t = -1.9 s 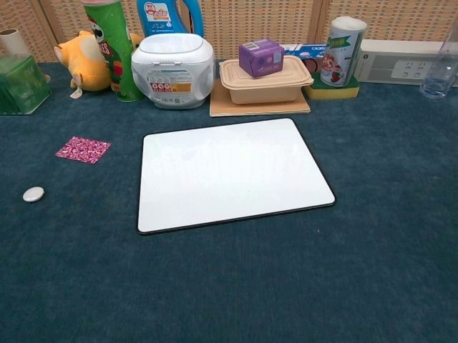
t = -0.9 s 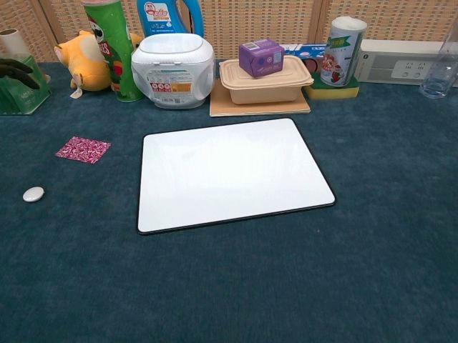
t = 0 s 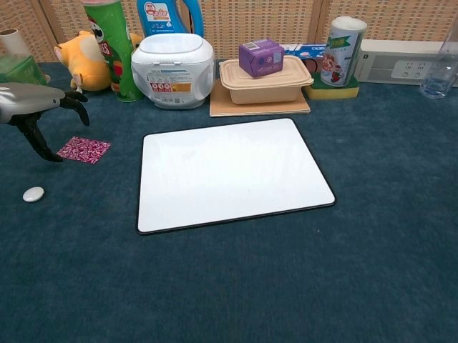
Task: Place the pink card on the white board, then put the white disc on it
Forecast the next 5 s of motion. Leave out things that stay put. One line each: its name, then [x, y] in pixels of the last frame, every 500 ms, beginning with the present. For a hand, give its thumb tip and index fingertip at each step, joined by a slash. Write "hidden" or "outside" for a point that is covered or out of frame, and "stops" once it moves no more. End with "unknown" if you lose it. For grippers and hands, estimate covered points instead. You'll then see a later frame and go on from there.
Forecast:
pink patterned card: [83, 150] [83, 150] [83, 150] [83, 150] [83, 150] [84, 150] [84, 150] [87, 147] [99, 139] [152, 131] [217, 154]
five-fingered robot hand: [62, 160]/[87, 124] [67, 163]/[91, 129] [72, 165]/[94, 134] [73, 166]/[92, 137] [73, 163]/[91, 139] [74, 161]/[91, 139] [75, 161]/[91, 139] [76, 157]/[92, 136] [86, 149]/[102, 128] [137, 139]/[155, 119] [205, 164]/[216, 142]

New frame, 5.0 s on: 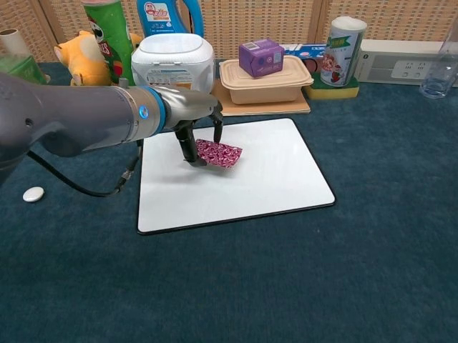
pink patterned card: [217, 154] [222, 169] stops
small white disc: [34, 194] [34, 194] [34, 194] [34, 194] [34, 194] [34, 194] [37, 192] [87, 162] [184, 156] [209, 161] [215, 169]
five-fingered robot hand: [205, 164]/[216, 142] [202, 165]/[233, 104] [110, 168]/[143, 109] [41, 194]/[65, 162] [29, 200]/[48, 172] [31, 204]/[44, 183] [35, 203]/[44, 184] [85, 173]/[94, 156] [183, 166]/[191, 149] [209, 172]/[215, 154] [211, 178]/[236, 115]

